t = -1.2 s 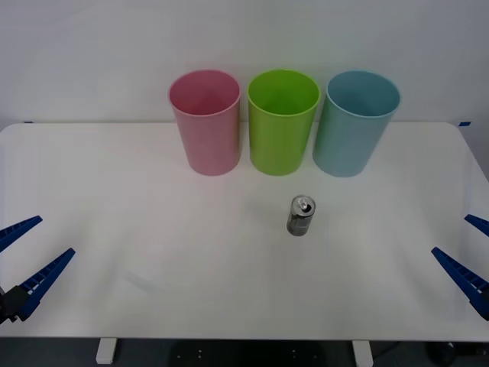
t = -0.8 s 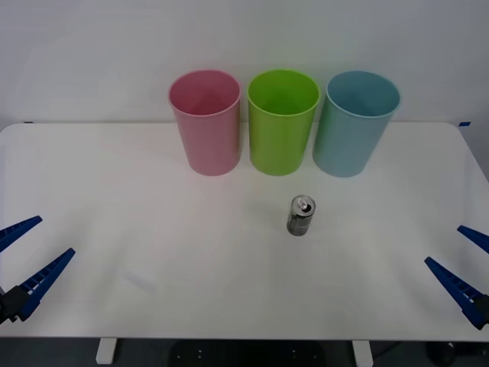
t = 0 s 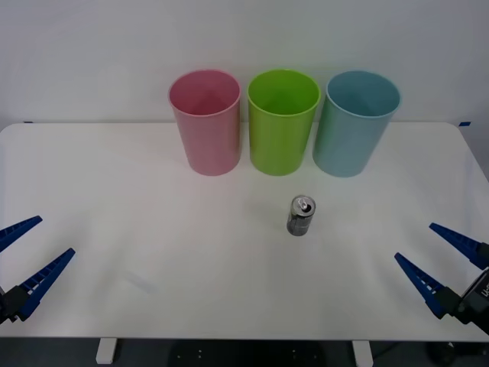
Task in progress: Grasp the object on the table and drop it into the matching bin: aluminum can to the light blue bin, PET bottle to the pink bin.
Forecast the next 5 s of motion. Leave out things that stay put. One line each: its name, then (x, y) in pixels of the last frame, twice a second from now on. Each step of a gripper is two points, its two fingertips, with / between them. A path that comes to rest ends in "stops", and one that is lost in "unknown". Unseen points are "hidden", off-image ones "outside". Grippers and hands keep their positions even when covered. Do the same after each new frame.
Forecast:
aluminum can: (301, 216) (301, 216) (301, 216) (301, 216) (301, 216) (301, 216) (301, 216) (302, 214) (310, 205) (337, 179) (372, 147)
robot's right gripper: (402, 255)/(434, 228) (367, 254)/(402, 226) (331, 251)/(364, 224) (307, 243)/(340, 218) (288, 232)/(321, 209) (276, 223)/(309, 202) (279, 218)/(304, 202) (292, 209)/(294, 207) (300, 200)/(302, 199) (322, 173)/(325, 172) (357, 143)/(359, 142)

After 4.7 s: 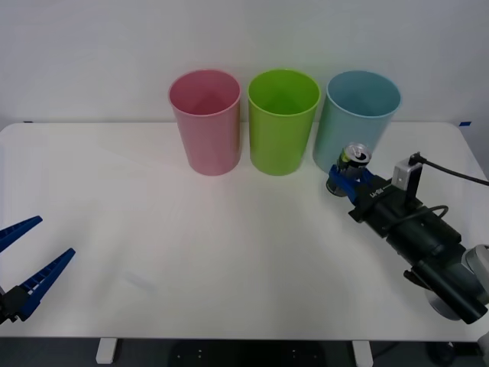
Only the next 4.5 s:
aluminum can: (348, 170) (384, 135) (385, 104) (385, 73) (384, 50) hidden hidden hidden hidden hidden
robot's right gripper: (334, 164)/(336, 163) (368, 127)/(370, 127) (384, 80)/(387, 79) (381, 44)/(384, 43) (369, 47)/(371, 46) (356, 50)/(384, 43) (346, 58)/(385, 45) (345, 106)/(381, 85) (350, 169)/(378, 139) (362, 226)/(387, 186)

